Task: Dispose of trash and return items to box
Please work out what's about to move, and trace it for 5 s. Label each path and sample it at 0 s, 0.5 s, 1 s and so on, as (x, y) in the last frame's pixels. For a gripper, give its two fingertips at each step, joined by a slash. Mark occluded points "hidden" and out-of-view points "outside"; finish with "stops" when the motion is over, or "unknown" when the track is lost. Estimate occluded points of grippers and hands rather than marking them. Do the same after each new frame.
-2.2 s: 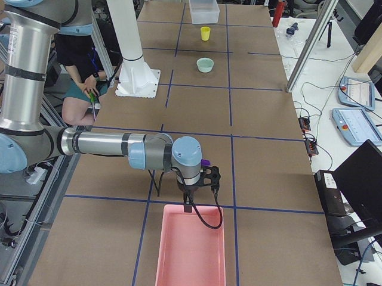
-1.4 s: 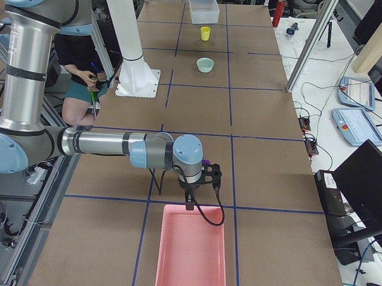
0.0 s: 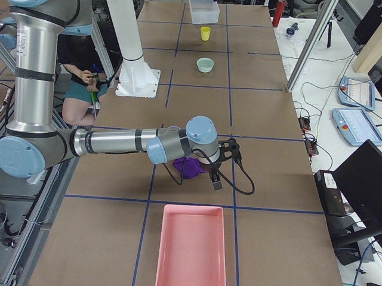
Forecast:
yellow cup: (205, 33) (205, 33) (205, 33) (204, 33) (203, 32) (202, 27) (204, 16) (206, 5) (207, 3) (207, 7) (207, 11)
robot's left gripper: (220, 0)/(215, 4) (211, 15)/(209, 18) (207, 24)/(206, 26) (205, 29)/(205, 30) (205, 30)/(205, 30) (203, 24)/(203, 24) (207, 11)/(207, 11) outside outside (208, 5)/(208, 5) (206, 10)/(206, 10)

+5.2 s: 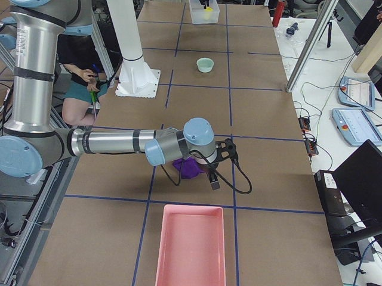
purple cloth: (190, 166) (190, 166) (190, 166) (190, 166) (190, 166) (190, 167) (192, 173) (193, 179) (193, 196) (192, 230) (194, 248)
robot's left gripper: (207, 10)/(205, 11) (214, 5)/(209, 9) (220, 0)/(214, 5) outside/(215, 4) stops
robot's right gripper: (210, 167)/(216, 186) (213, 160)/(220, 178) (210, 148)/(215, 165) (195, 147)/(200, 162) (189, 155)/(193, 168) (190, 162)/(192, 166) (193, 155)/(194, 156) (199, 161)/(199, 163) (194, 194)/(195, 195) (199, 226)/(200, 228) (201, 216)/(214, 231)

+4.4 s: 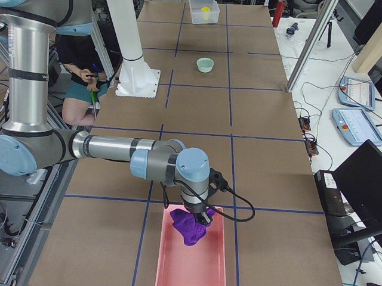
mint green bowl: (205, 65) (205, 65) (205, 65) (205, 65) (205, 65) (206, 63) (208, 58) (210, 53) (214, 41) (218, 20) (211, 12)
purple cloth: (191, 225) (194, 243) (195, 250) stops
robot's left gripper: outside/(216, 3) outside/(216, 3) (223, 2)/(216, 6) (218, 23)/(211, 27) (208, 46)/(204, 51) (205, 58)/(203, 63) (205, 61)/(203, 65) (207, 60)/(206, 60) (220, 39)/(220, 39) (225, 12)/(224, 13) outside
robot's right gripper: (196, 219)/(198, 220) (201, 223)/(210, 234) (204, 203)/(219, 221) (205, 201)/(220, 218) (204, 201)/(218, 219) stops

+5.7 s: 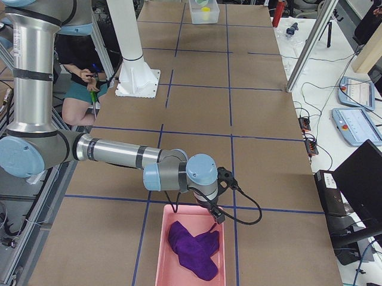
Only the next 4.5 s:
mint green bowl: (202, 1) (201, 4) (200, 7) stops
robot's left gripper: outside (203, 1)/(203, 1) (204, 0)/(202, 2) outside outside outside/(204, 1) outside/(201, 2) stops
robot's right gripper: (203, 201)/(217, 219) (203, 200)/(217, 219) (203, 200)/(217, 219) (208, 195)/(217, 215) (211, 187)/(217, 209) (207, 186)/(211, 206) (201, 179)/(204, 200) stops

